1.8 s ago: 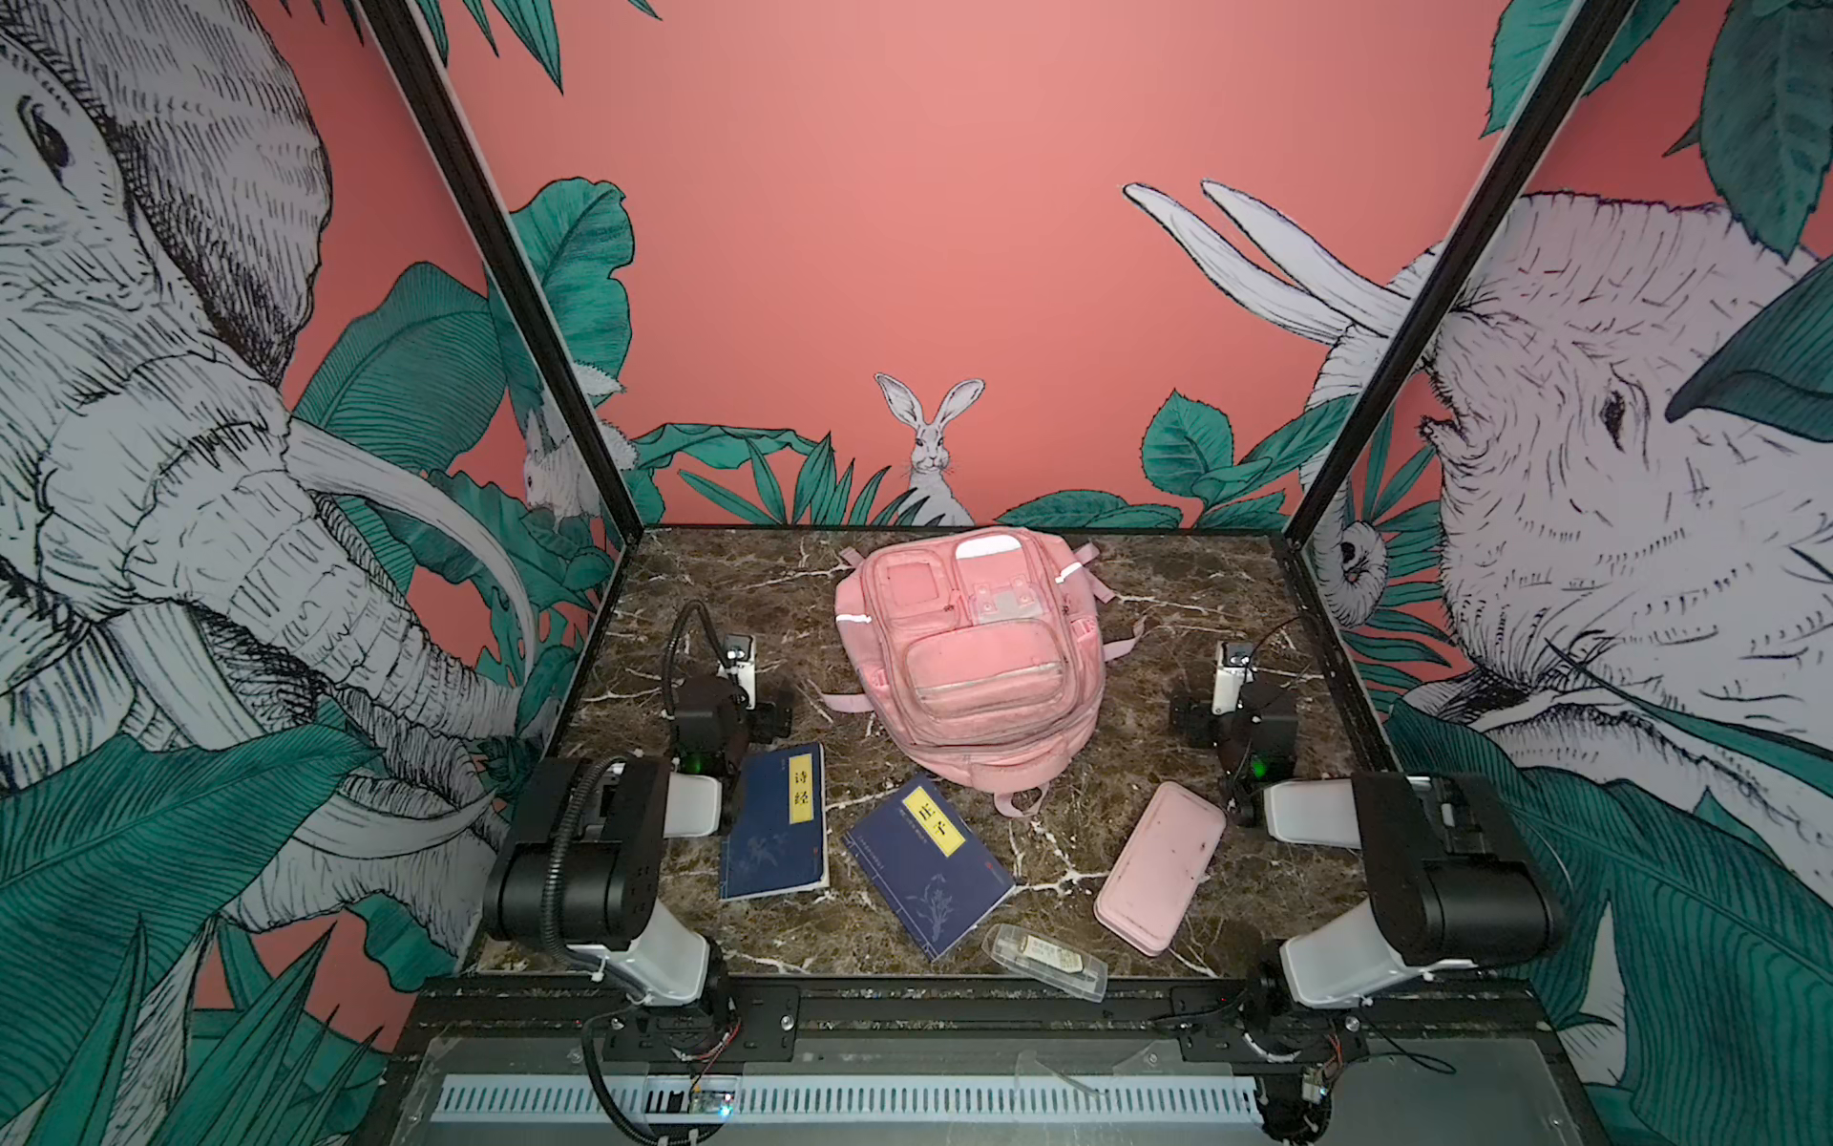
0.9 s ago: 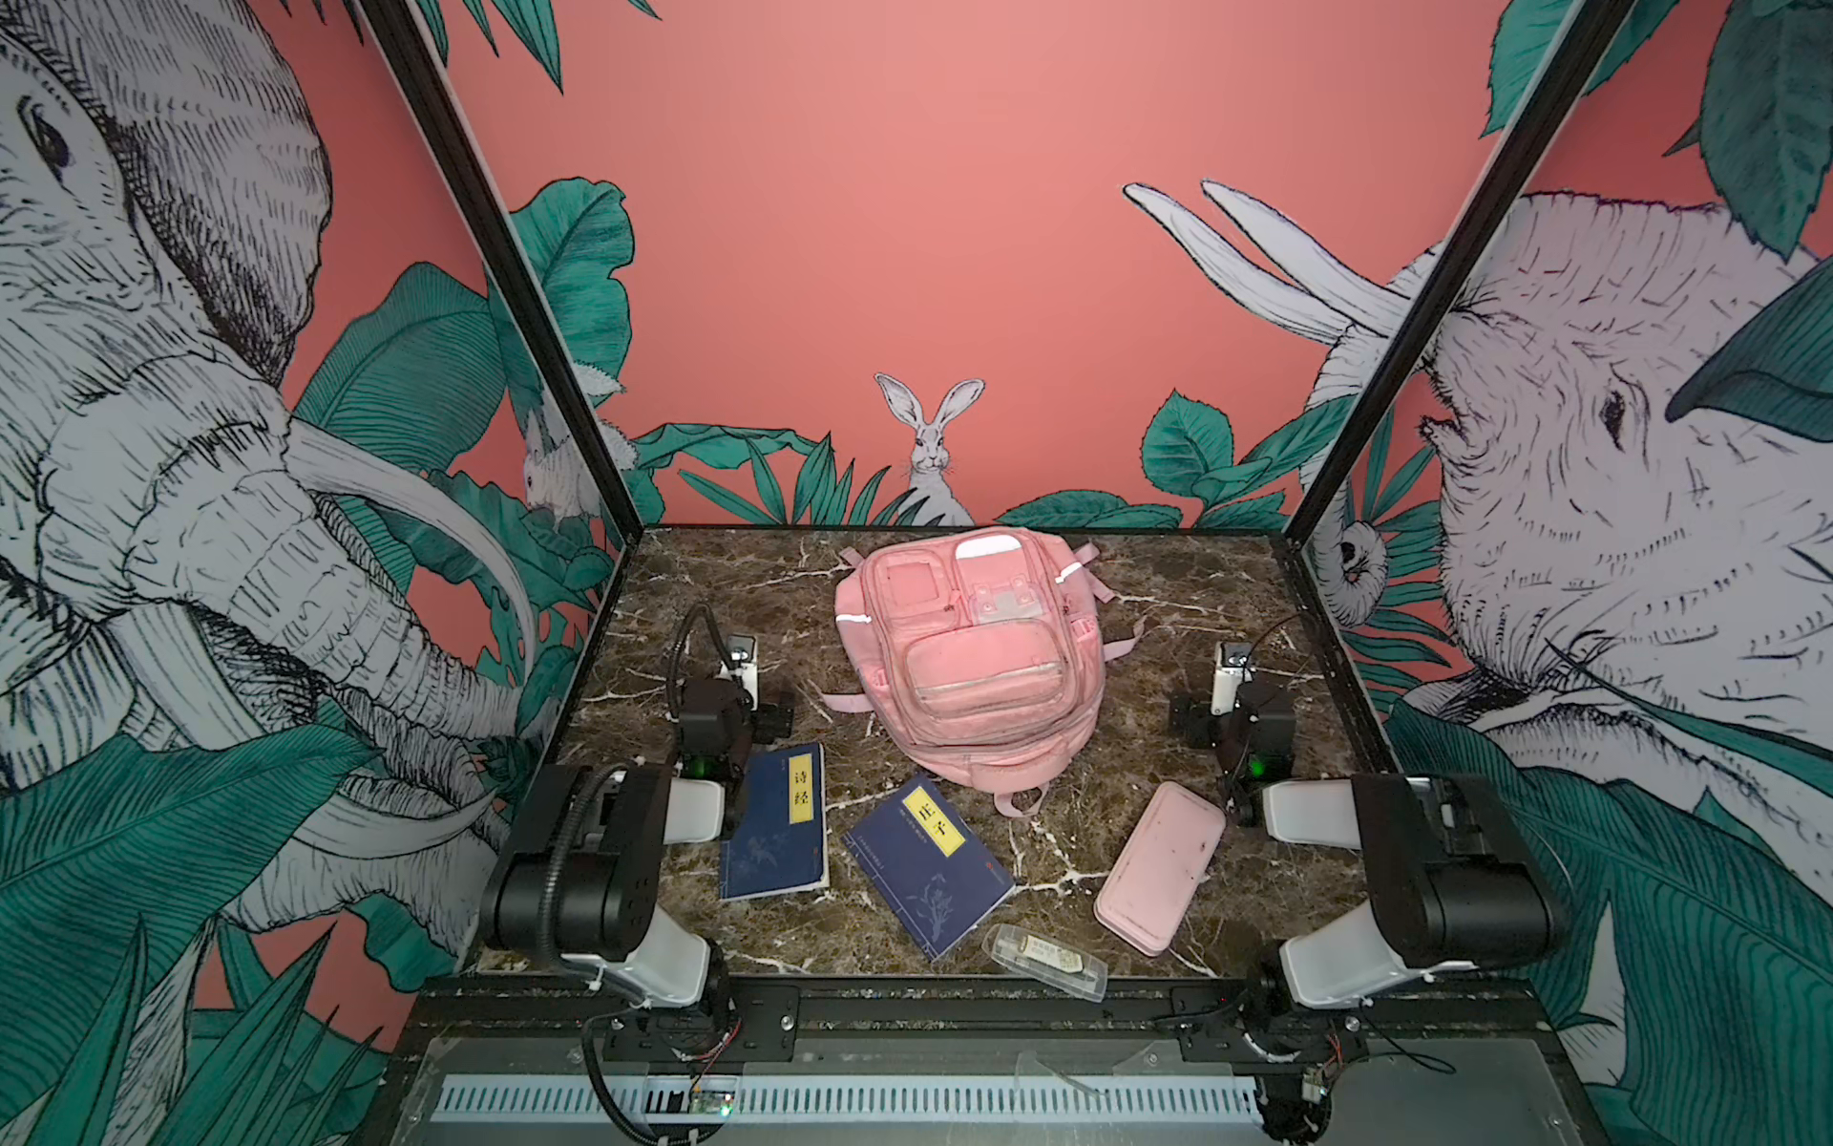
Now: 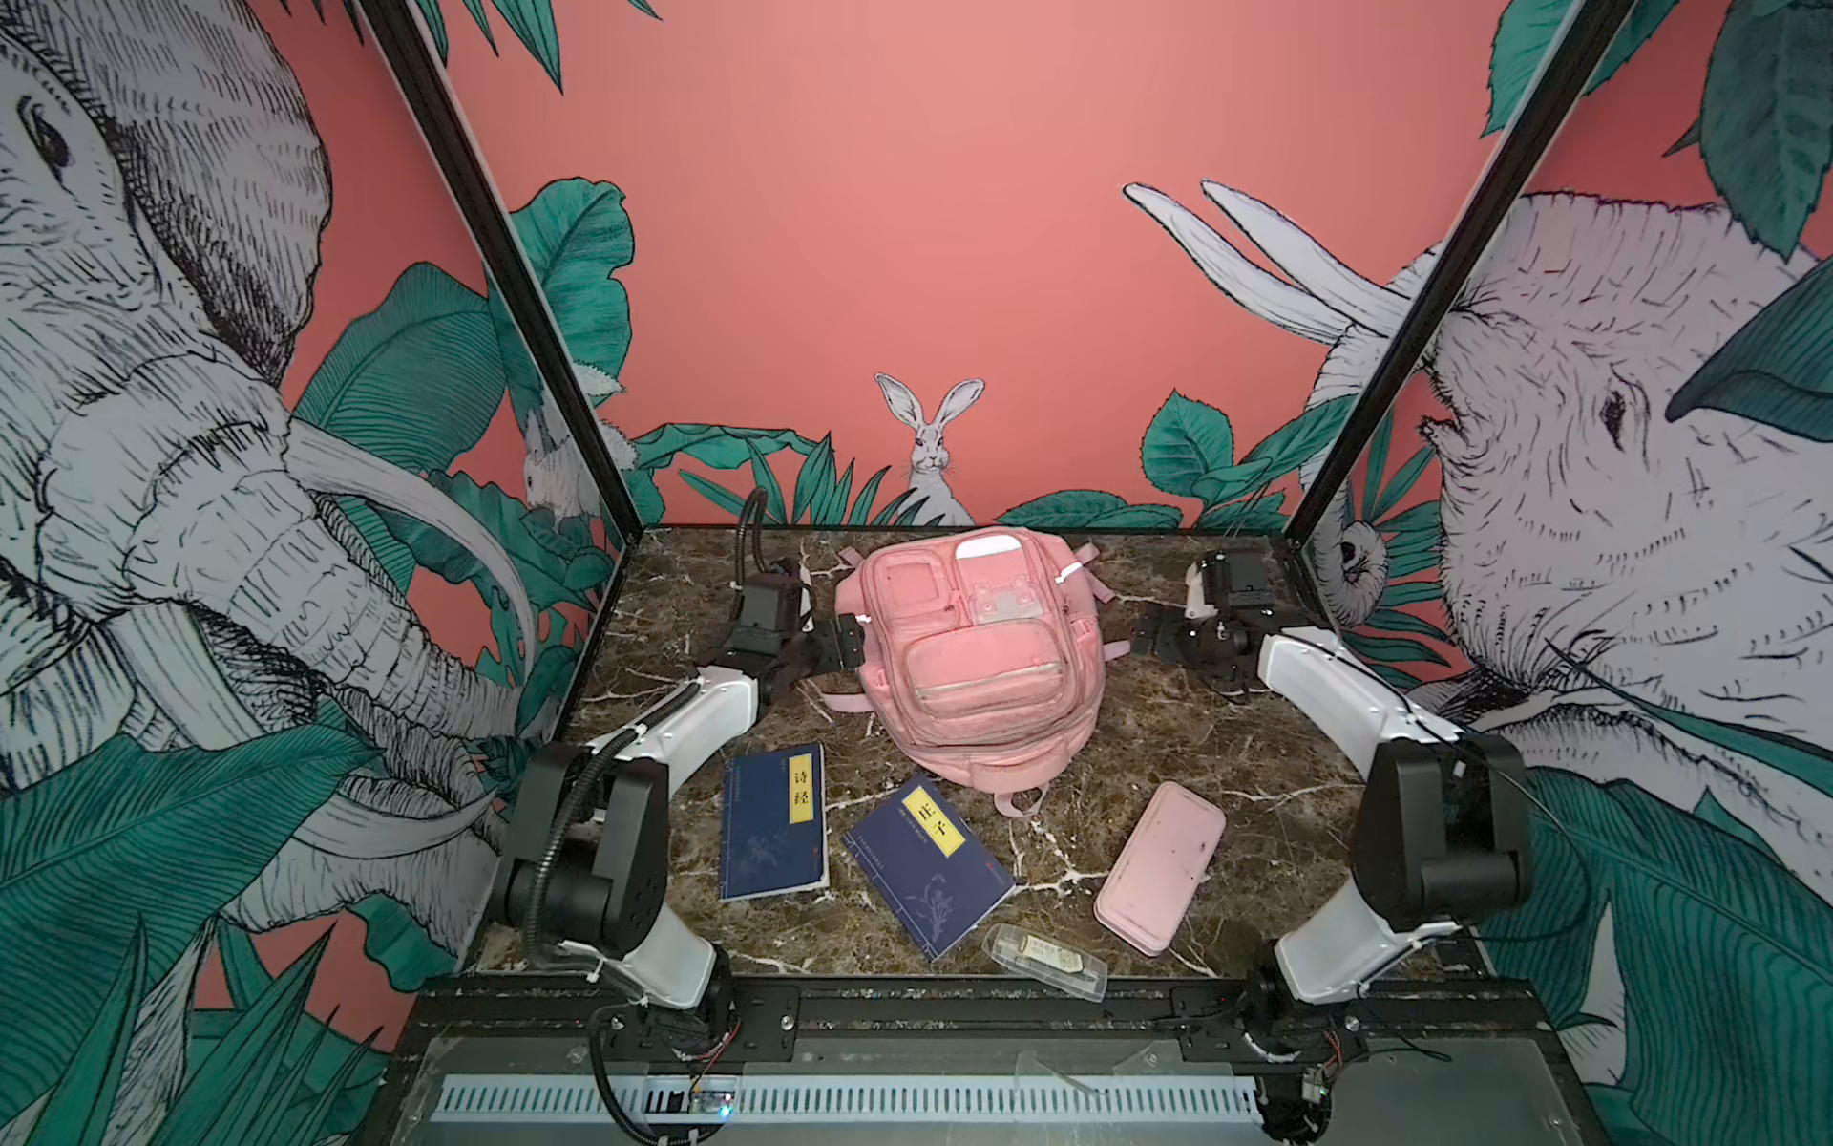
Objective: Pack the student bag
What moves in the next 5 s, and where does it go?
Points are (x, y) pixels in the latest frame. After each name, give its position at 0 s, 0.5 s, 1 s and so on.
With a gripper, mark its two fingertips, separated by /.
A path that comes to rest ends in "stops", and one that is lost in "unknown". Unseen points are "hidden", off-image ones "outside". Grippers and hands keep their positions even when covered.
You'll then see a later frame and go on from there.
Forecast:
robot's left gripper: (808, 646)/(865, 632) (851, 706)/(899, 692) (870, 726)/(903, 712) (885, 691)/(913, 679) (878, 641)/(906, 628) (858, 614)/(900, 598) (899, 658)/(935, 646) (918, 683)/(950, 667) (922, 670)/(946, 658) (881, 634)/(905, 621) (919, 665)/(951, 647)
robot's right gripper: (1131, 633)/(1192, 654) (1086, 638)/(1132, 658) (1079, 652)/(1108, 667) (1088, 681)/(1091, 683) (1046, 707)/(1055, 711) (1024, 696)/(1064, 700) (1062, 695)/(1110, 693) (1052, 688)/(1100, 687) (1030, 698)/(1073, 706) (1041, 698)/(1087, 698) (1064, 678)/(1111, 665)

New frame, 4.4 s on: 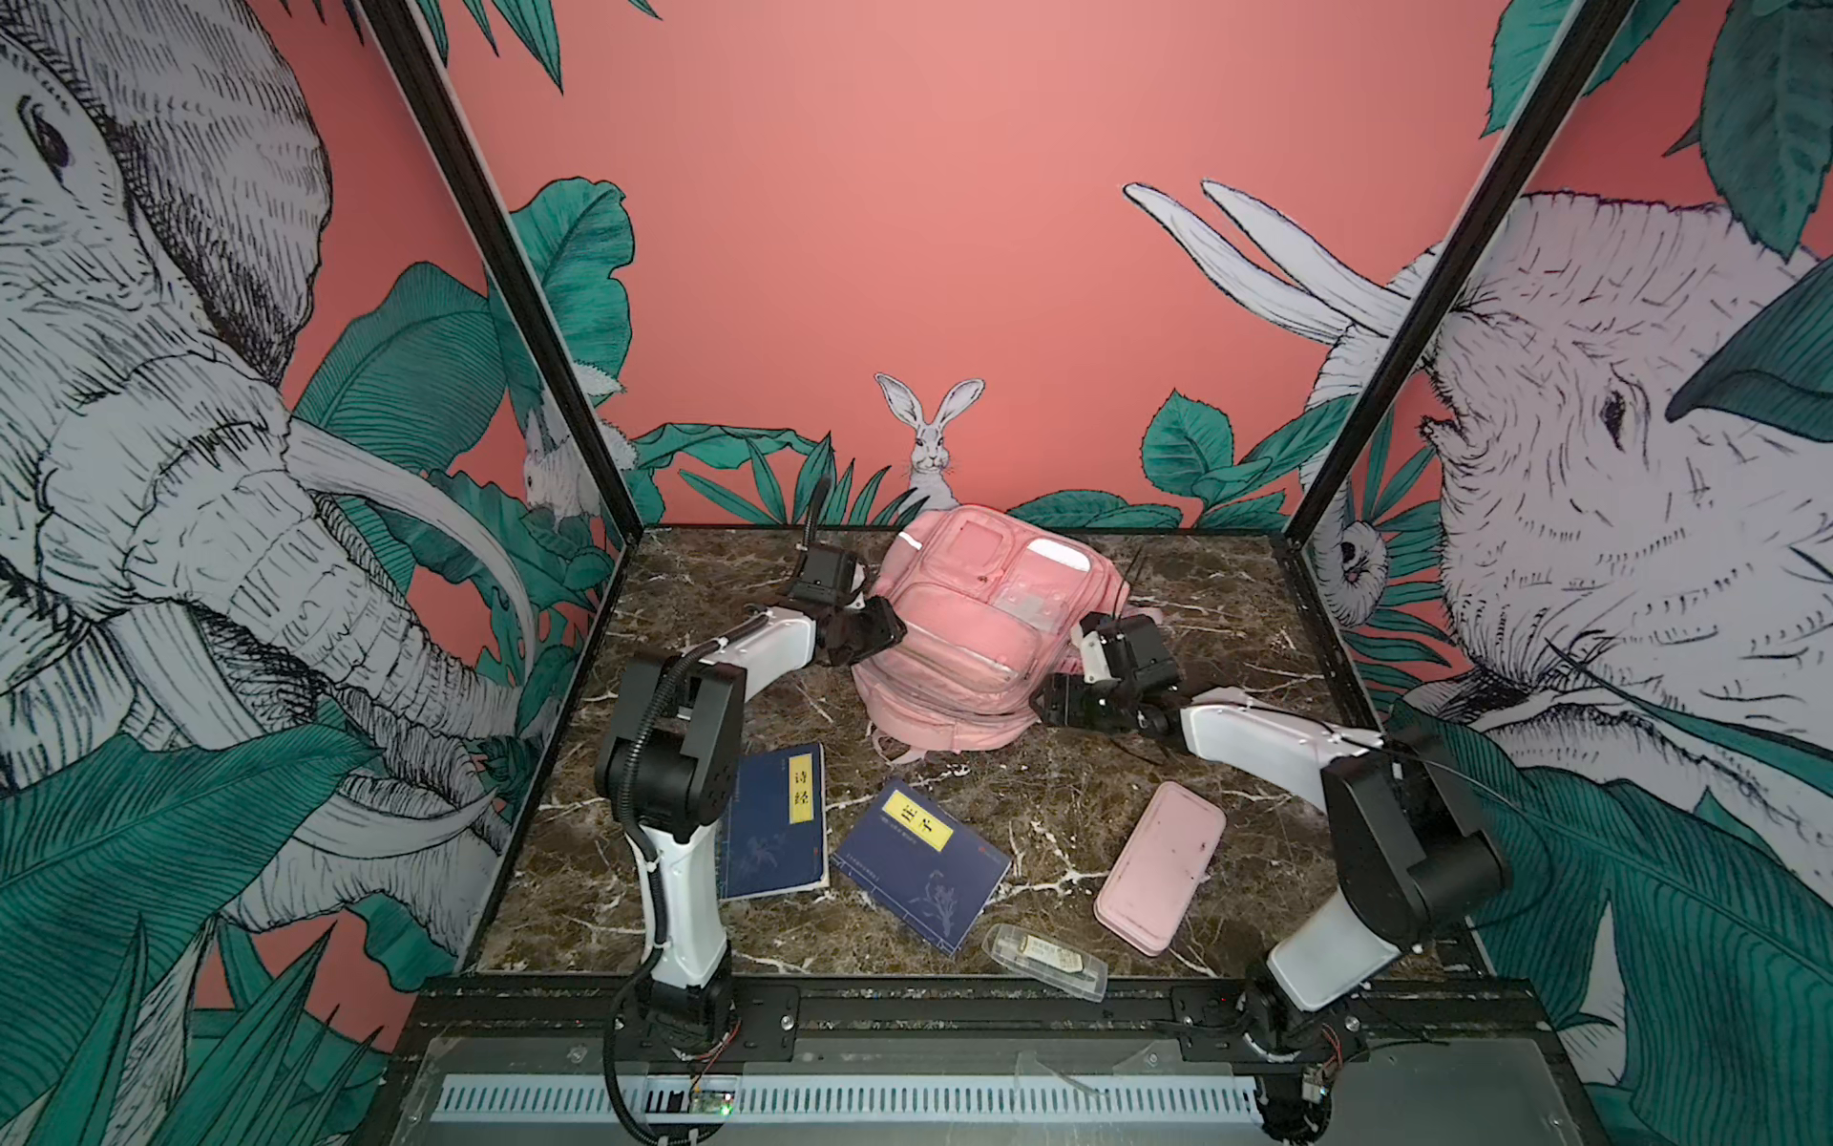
robot's left gripper: (886, 640)/(910, 627) (910, 665)/(942, 648) (927, 665)/(955, 646) (928, 666)/(950, 651) (925, 648)/(927, 647) (919, 626)/(921, 626) (900, 618)/(901, 617) stops
robot's right gripper: (1029, 701)/(1073, 705) (1061, 675)/(1109, 664) (1076, 664)/(1114, 656) (1073, 691)/(1109, 690) (1039, 676)/(1066, 686) (1039, 679)/(1070, 686) (1055, 691)/(1088, 693) (1028, 706)/(1061, 703) (1022, 701)/(1047, 697) stops

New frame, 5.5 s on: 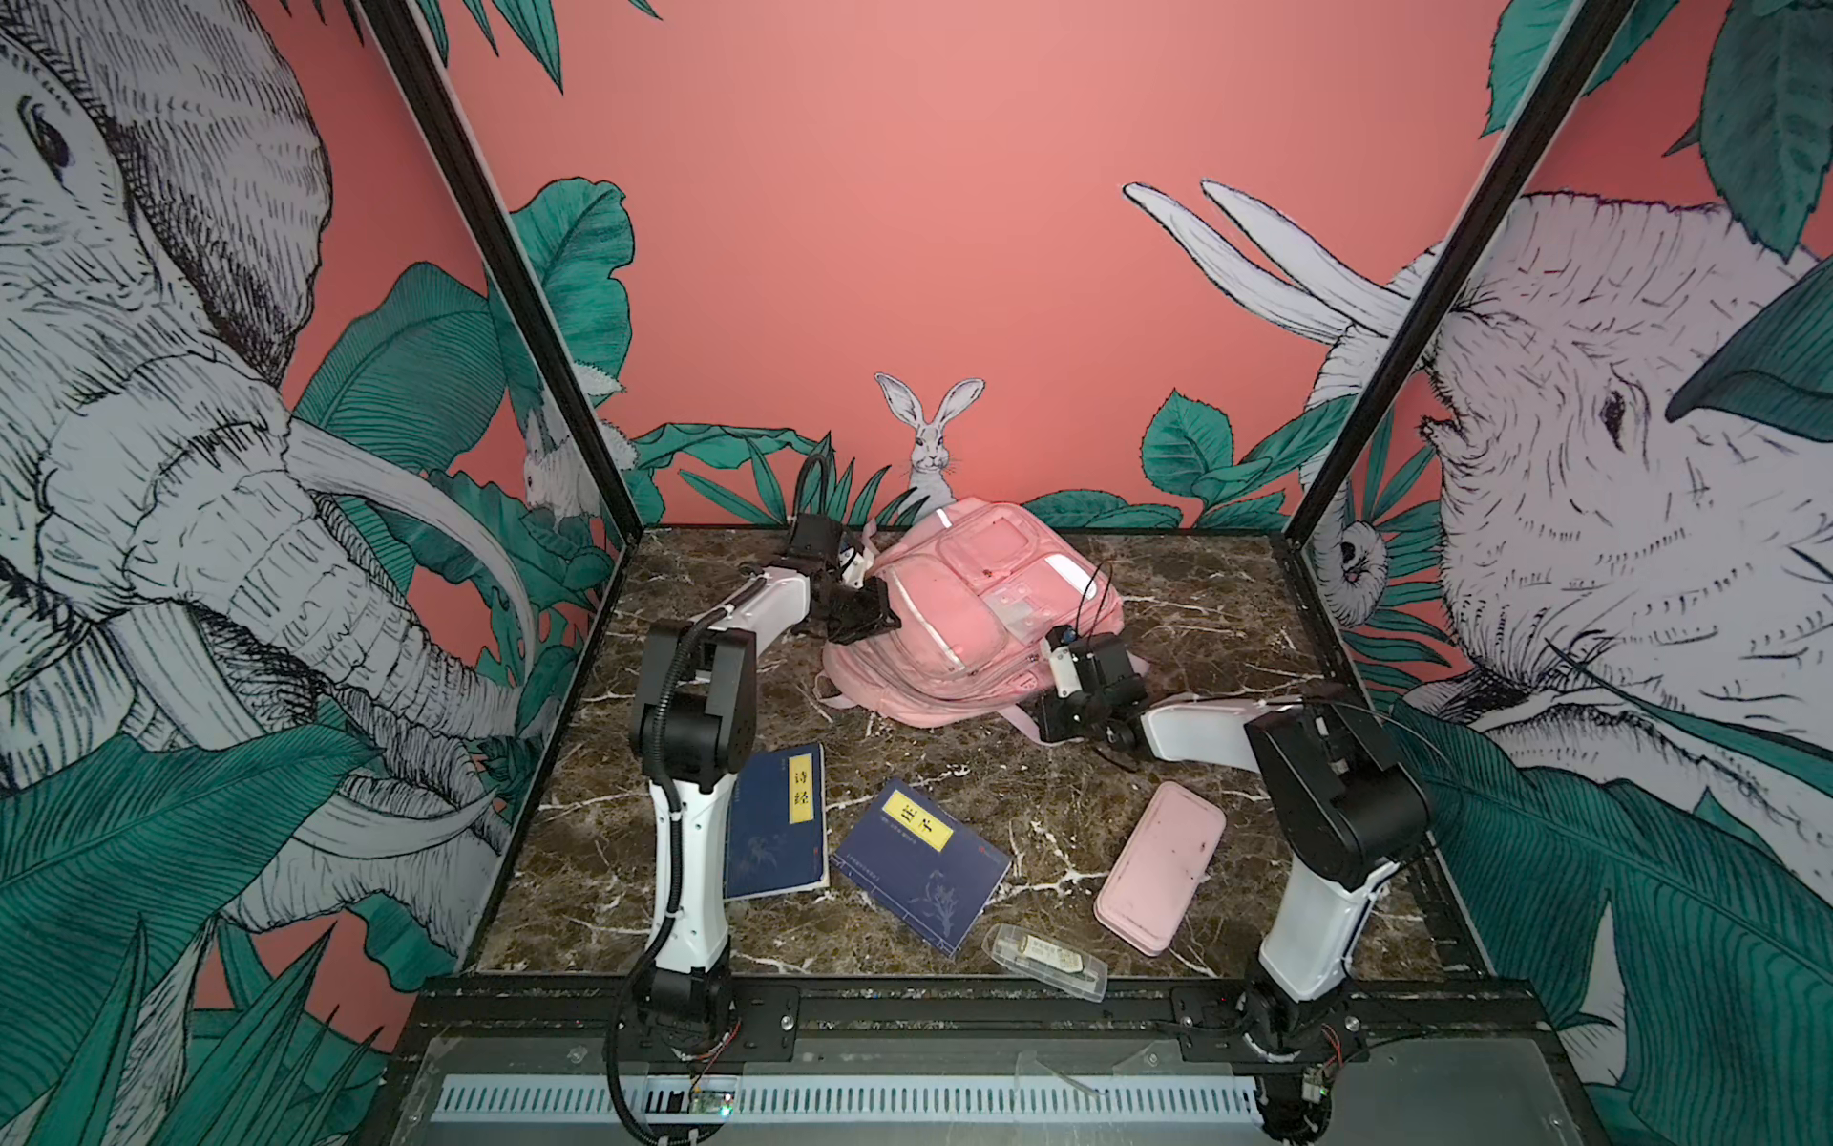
pink backpack: (971, 610) (976, 613) (981, 616) (982, 616) (989, 611) (1012, 610) (1024, 610) (1032, 615) (1041, 624) stops
robot's left gripper: (904, 621)/(905, 621) (904, 623)/(906, 622) (907, 625)/(908, 624) (910, 621)/(911, 620) (918, 634)/(919, 633) (956, 626)/(957, 625) (960, 621)/(960, 620) (935, 566)/(964, 552) (950, 567)/(978, 565) (959, 599)/(983, 599) (969, 605)/(987, 604)
robot's right gripper: (1036, 709)/(1038, 709) (1036, 716)/(1038, 715) (975, 733)/(977, 732) (908, 733)/(910, 733) (973, 710)/(976, 710) (981, 726)/(983, 727) (946, 718)/(948, 718) (985, 725)/(986, 725) (1033, 734)/(1034, 734) (1041, 748)/(1043, 749) (1038, 748)/(1040, 748)

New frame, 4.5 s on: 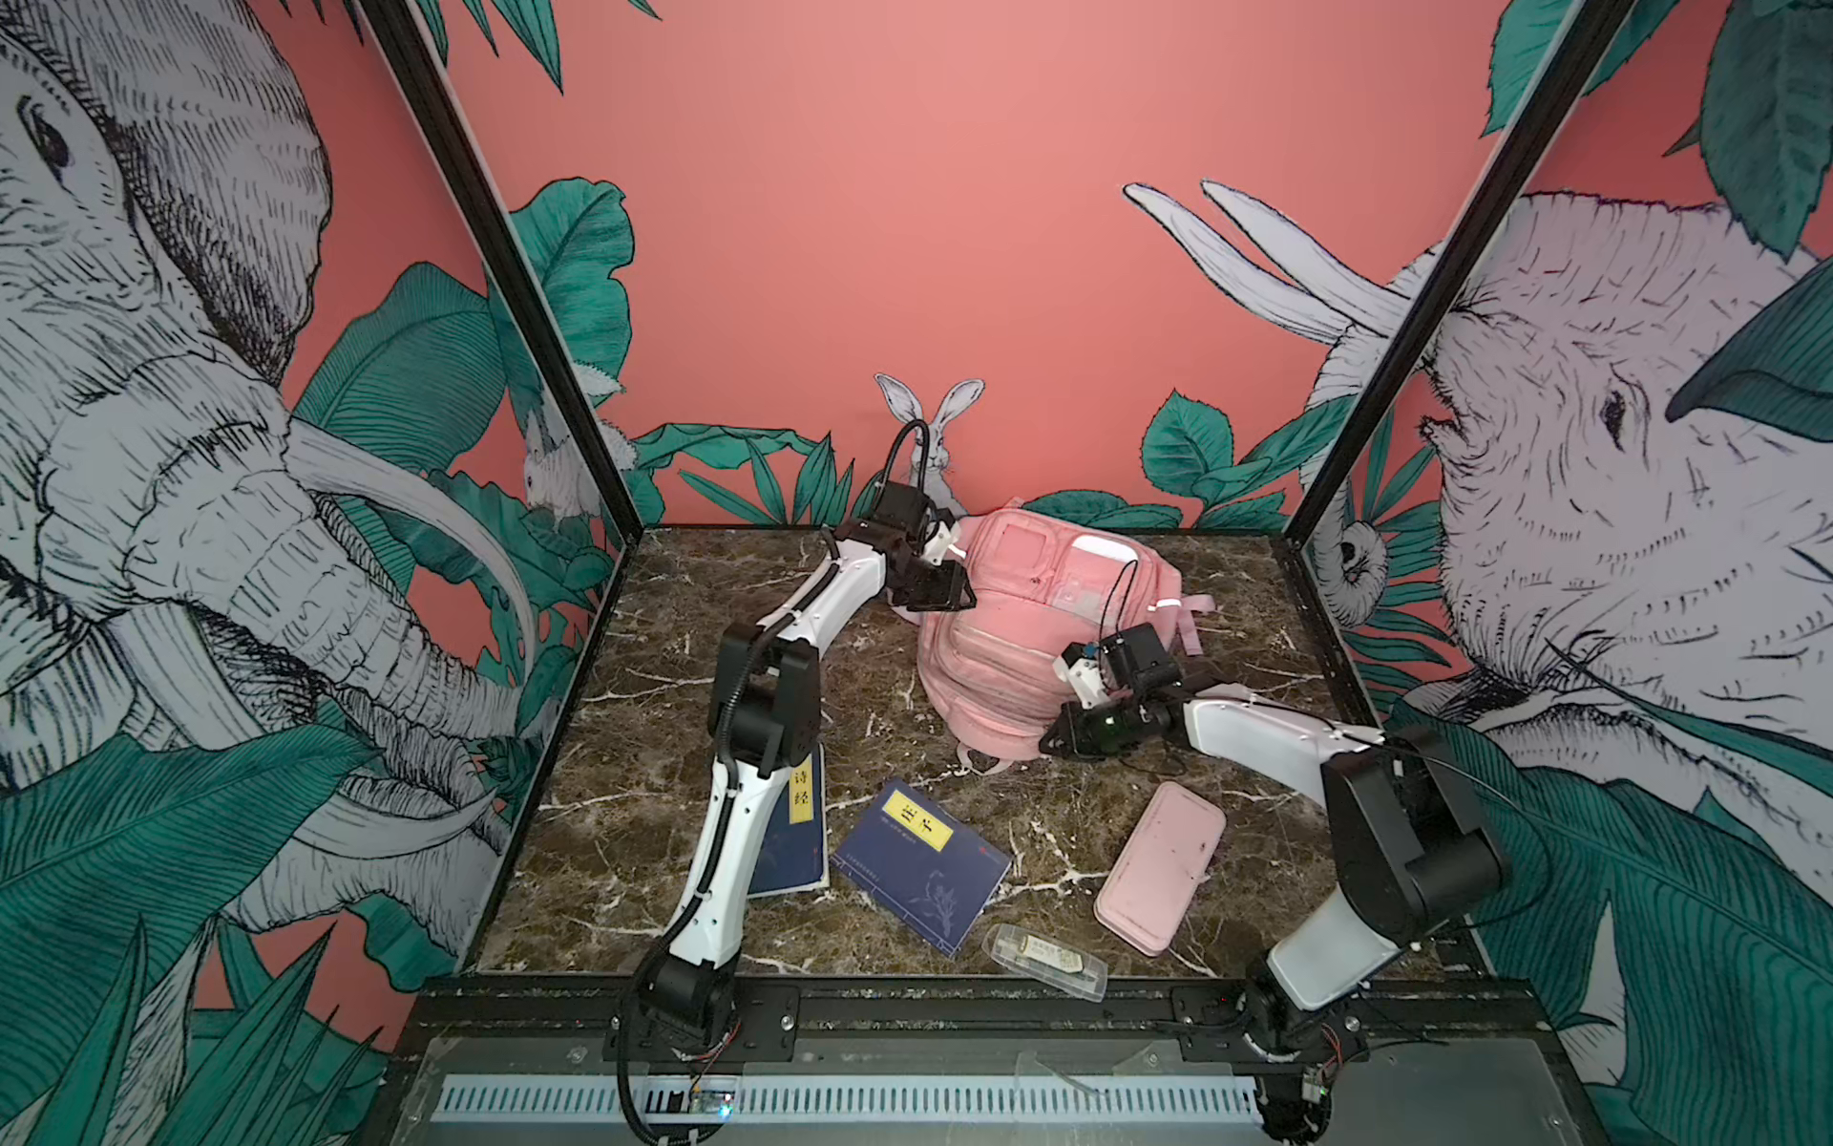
pink backpack: (1045, 627) (1045, 627) (1047, 629) (1047, 635) (1037, 639) (996, 627) (980, 619) (982, 611) (998, 607) (1017, 610) (1017, 610)
robot's left gripper: (959, 599)/(983, 599) (969, 605)/(987, 604) (959, 609)/(981, 608) (988, 615)/(989, 615) (957, 606)/(959, 605) (892, 608)/(894, 607) (905, 606)/(907, 604) (900, 603)/(902, 602) (953, 617)/(960, 610) (937, 604)/(967, 596) (942, 630)/(967, 624)
robot's right gripper: (1041, 748)/(1043, 749) (1038, 748)/(1040, 748) (1032, 747)/(1034, 747) (1005, 760)/(1007, 760) (969, 743)/(971, 743) (992, 719)/(994, 719) (929, 741)/(931, 741) (916, 714)/(918, 714) (1034, 687)/(1036, 688) (1056, 719)/(1058, 719) (1054, 724)/(1056, 724)

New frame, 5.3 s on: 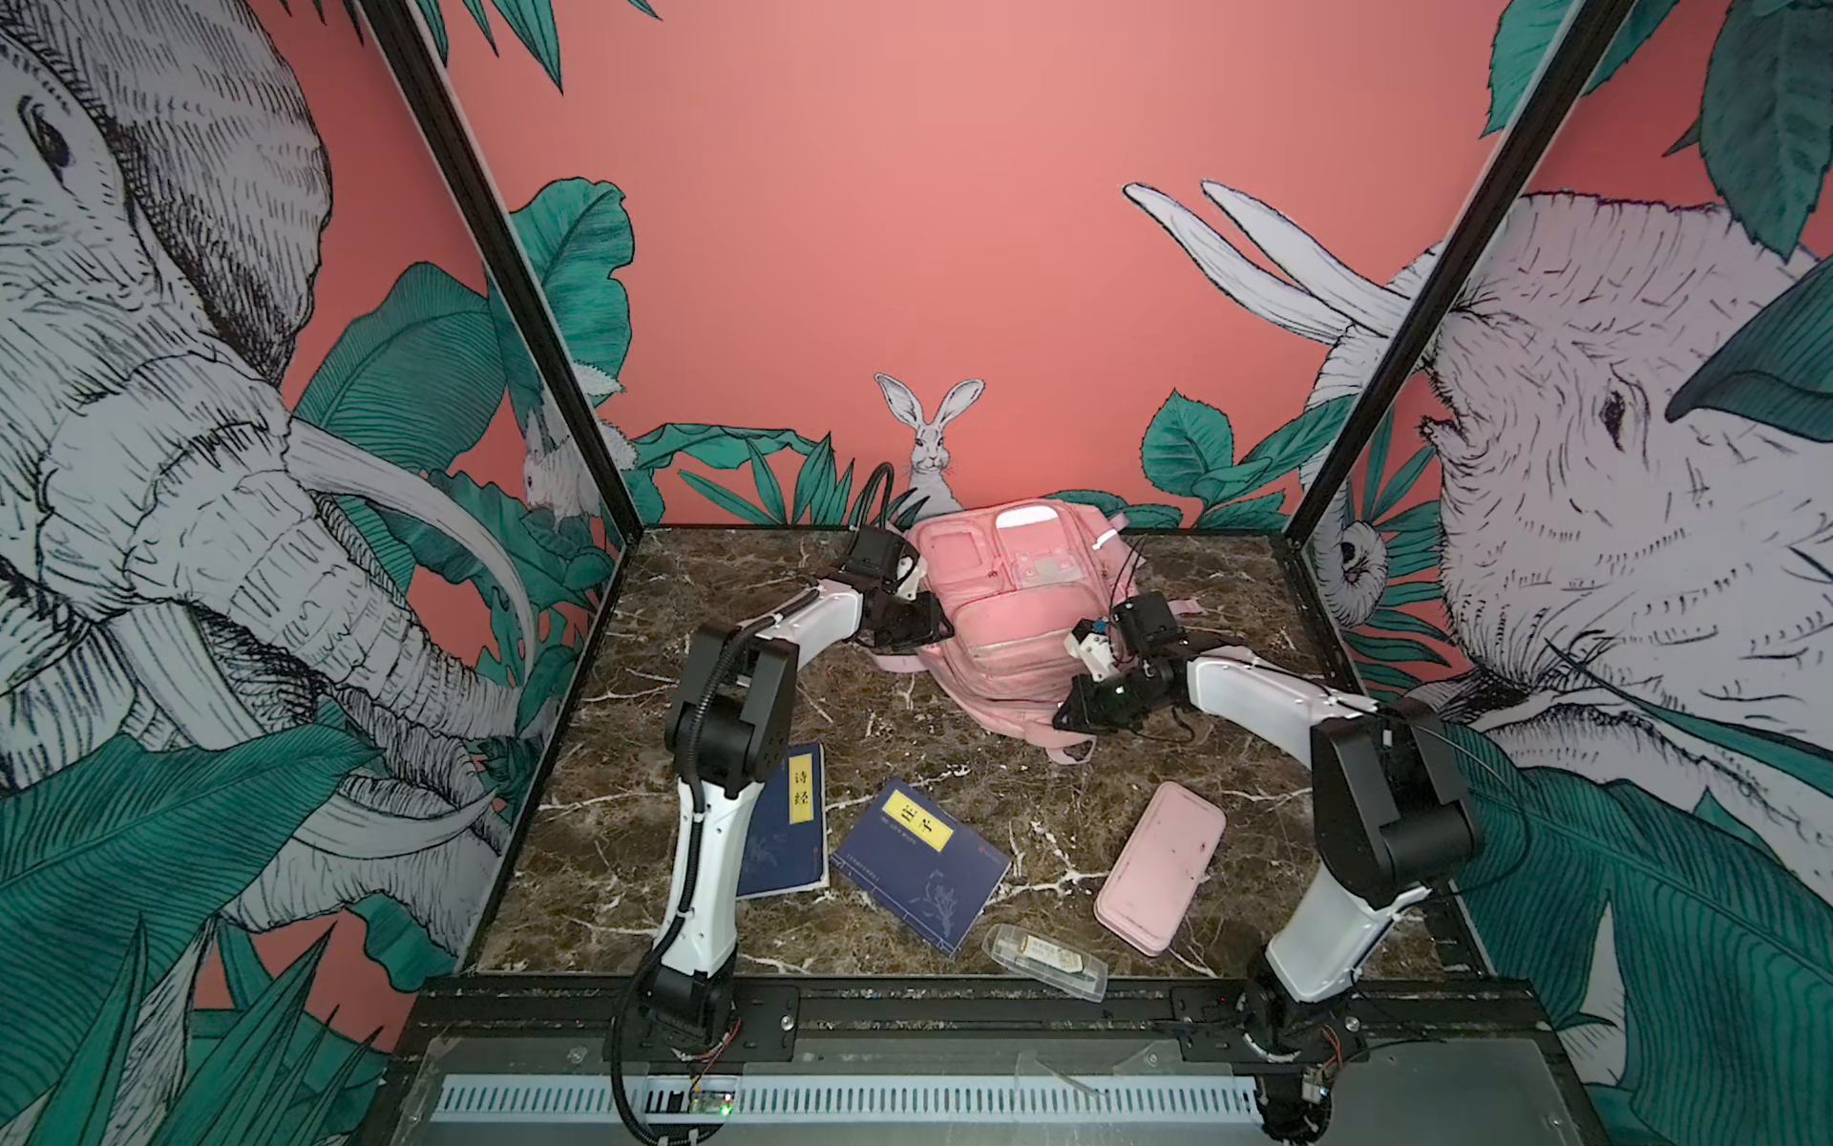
robot's right gripper: (1054, 724)/(1055, 725) (1049, 724)/(1051, 724) (1009, 735)/(1011, 735) (1014, 755)/(1016, 755) (998, 756)/(1007, 756) (1012, 747)/(1015, 747) (1007, 745)/(1011, 744) (1013, 745)/(1016, 745) (943, 741)/(946, 741) (968, 719)/(970, 720) (1029, 718)/(1031, 719)

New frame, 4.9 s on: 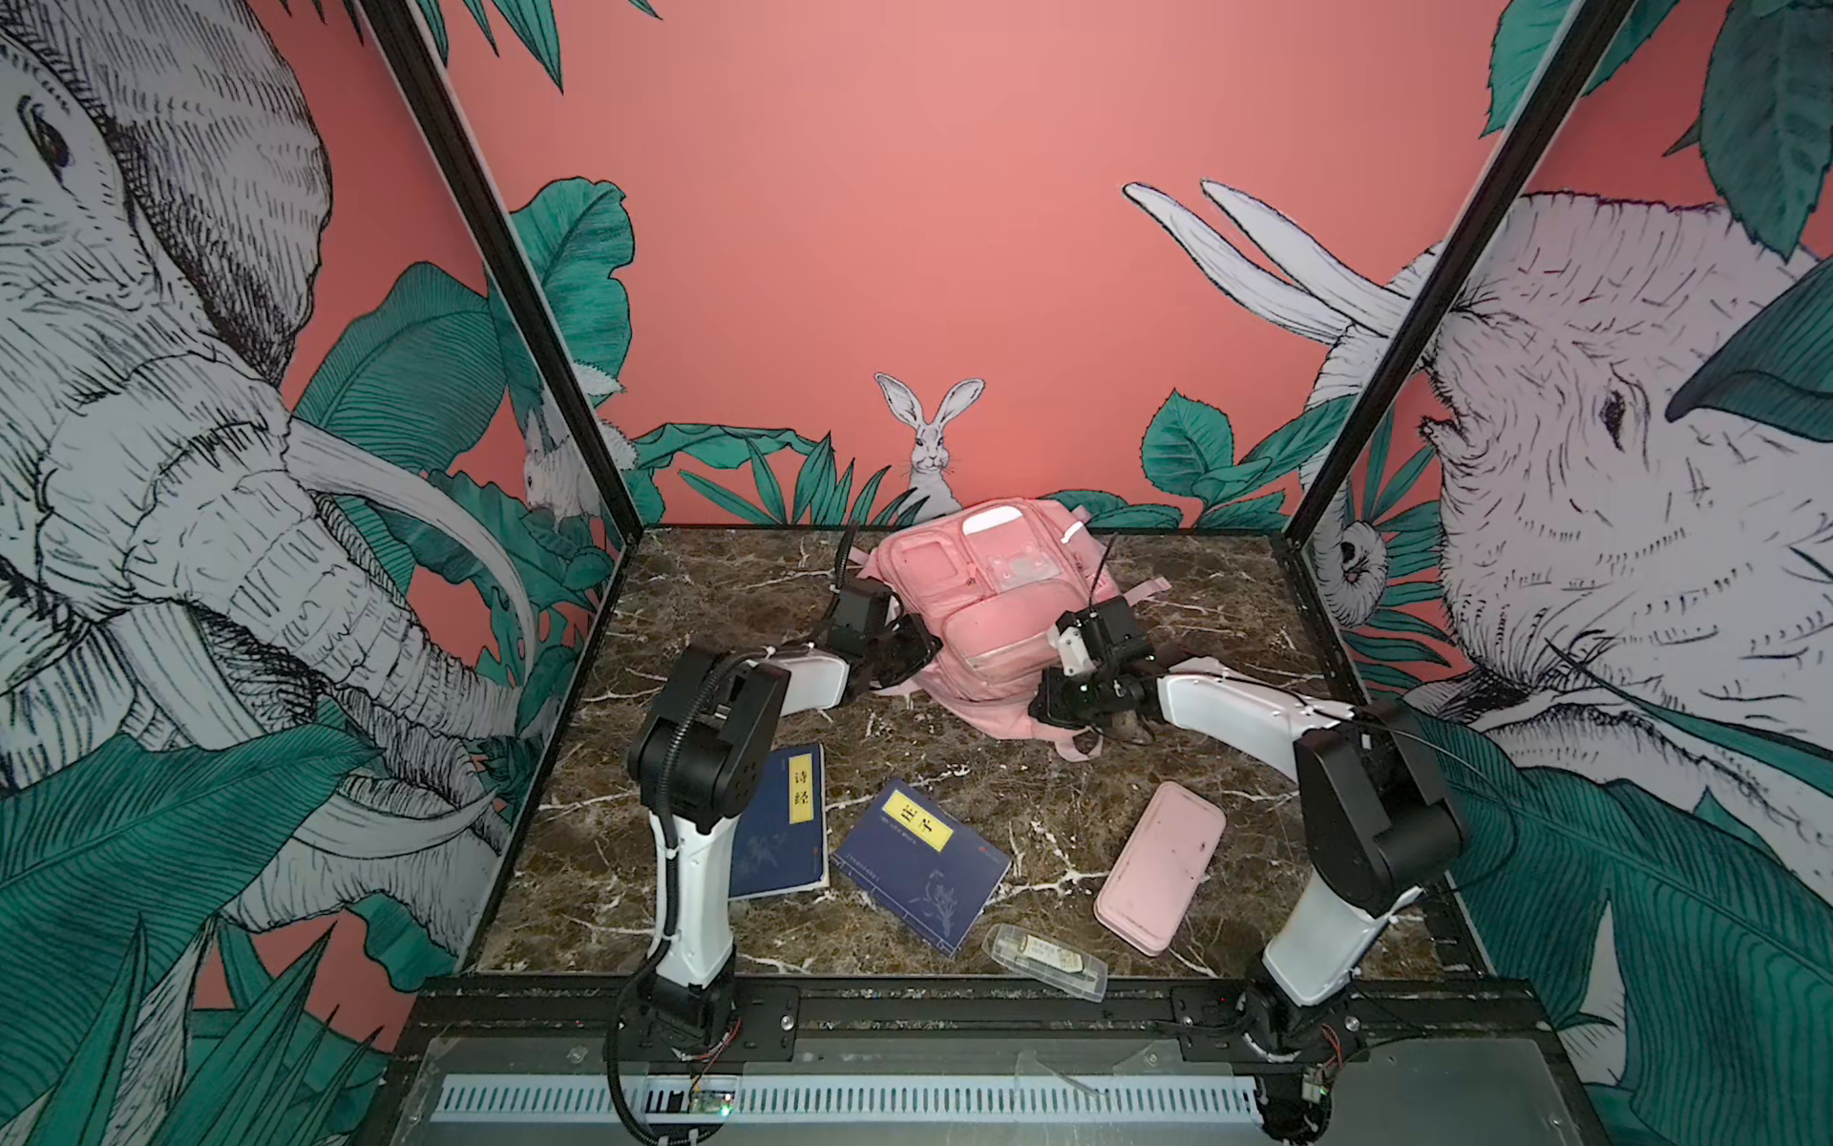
pink backpack: (994, 610) (1022, 634) (1044, 637) (1051, 636) (1052, 636) (1055, 636) (1058, 634) (1039, 626) (997, 613) stops
robot's left gripper: (945, 644)/(946, 643) (953, 640)/(954, 639) (967, 644)/(968, 644) (980, 646)/(981, 645) (979, 648)/(980, 647) (982, 647)/(983, 646) (989, 648)/(991, 647) (986, 658)/(987, 658) (966, 676)/(967, 676) (968, 673)/(969, 672) (973, 663)/(974, 662)
robot's right gripper: (1029, 711)/(1031, 711) (986, 740)/(988, 740) (1033, 740)/(1036, 740) (1044, 740)/(1051, 740) (1031, 740)/(1041, 740) (1036, 746)/(1054, 746) (1019, 745)/(1037, 747) (1050, 750)/(1070, 754) (1061, 714)/(1082, 715) (1063, 717)/(1078, 713) (1060, 724)/(1066, 721)

